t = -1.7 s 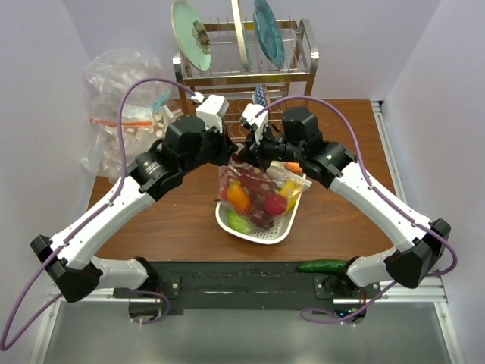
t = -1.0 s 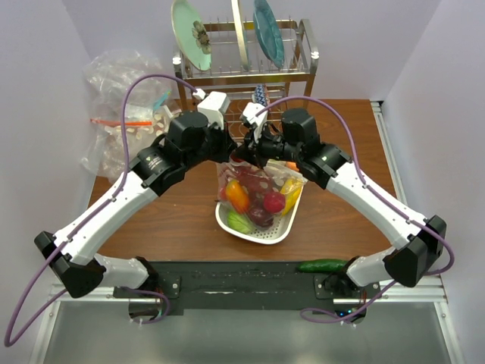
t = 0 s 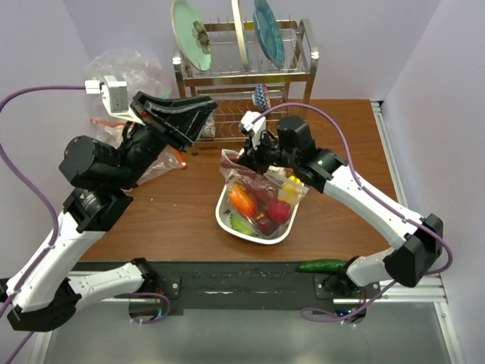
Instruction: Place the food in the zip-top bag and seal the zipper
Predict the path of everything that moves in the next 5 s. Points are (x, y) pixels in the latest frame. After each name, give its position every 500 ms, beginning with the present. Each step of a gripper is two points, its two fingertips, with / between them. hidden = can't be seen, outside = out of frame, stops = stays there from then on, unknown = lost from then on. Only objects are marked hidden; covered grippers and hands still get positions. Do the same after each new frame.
robot's left gripper: (212, 96)/(217, 99) (218, 134)/(235, 138) (226, 150)/(240, 154) (232, 157)/(238, 159) (236, 157)/(236, 157) (239, 156)/(239, 156) (239, 155)/(239, 155) (238, 153)/(238, 153) (244, 153)/(244, 153) (242, 147)/(242, 147) (242, 150)/(242, 150)
robot's right gripper: (238, 163)/(238, 163) (246, 169)/(246, 168) (247, 169)/(247, 169) (247, 169)/(247, 169) (250, 171)/(250, 171) (248, 173)/(248, 173) (245, 173)/(245, 173) (244, 171)/(245, 169) (258, 190)/(263, 177) (269, 205)/(278, 189) (271, 185)/(280, 169)

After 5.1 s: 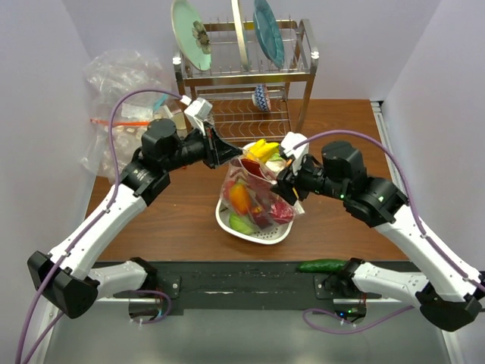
robot's left gripper: (241, 150)/(241, 150) (239, 151)/(239, 151) (230, 145)/(234, 147) (221, 114)/(235, 139) (266, 151)/(261, 187) (268, 168)/(266, 183) (262, 172)/(262, 174) (257, 173)/(256, 175) (253, 168)/(253, 169) (243, 160)/(243, 162) (237, 161)/(237, 162)
robot's right gripper: (271, 188)/(280, 173) (281, 197)/(282, 196) (283, 193)/(283, 193) (278, 193)/(278, 193) (271, 188)/(271, 188) (269, 189)/(269, 189) (266, 185)/(266, 185) (281, 181)/(281, 181) (289, 172)/(289, 172) (289, 165)/(289, 165) (292, 163)/(292, 163)

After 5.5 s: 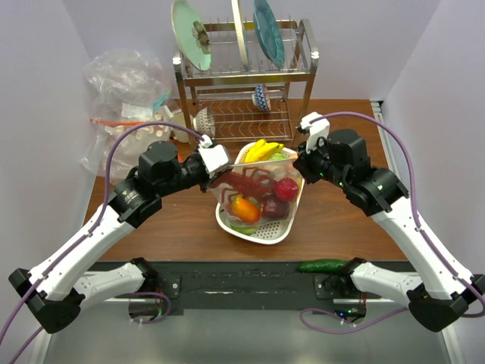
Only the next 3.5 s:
clear zip-top bag with white dots, filled with toy food: (257, 190) (258, 182) (245, 165) (234, 154) (187, 155) (176, 182) (174, 213) (175, 225)
robot's left gripper: (228, 162)/(229, 163) (217, 160)/(218, 161) (185, 129)/(193, 135) (124, 113)/(162, 117) (115, 120)/(150, 117) (137, 142)/(168, 141) (143, 160)/(172, 160) (145, 161)/(174, 162)
robot's right gripper: (298, 162)/(298, 162) (310, 160)/(310, 160) (284, 146)/(284, 146) (227, 126)/(227, 126) (202, 128)/(214, 120) (244, 146)/(266, 141) (276, 163)/(301, 156) (280, 163)/(306, 156)

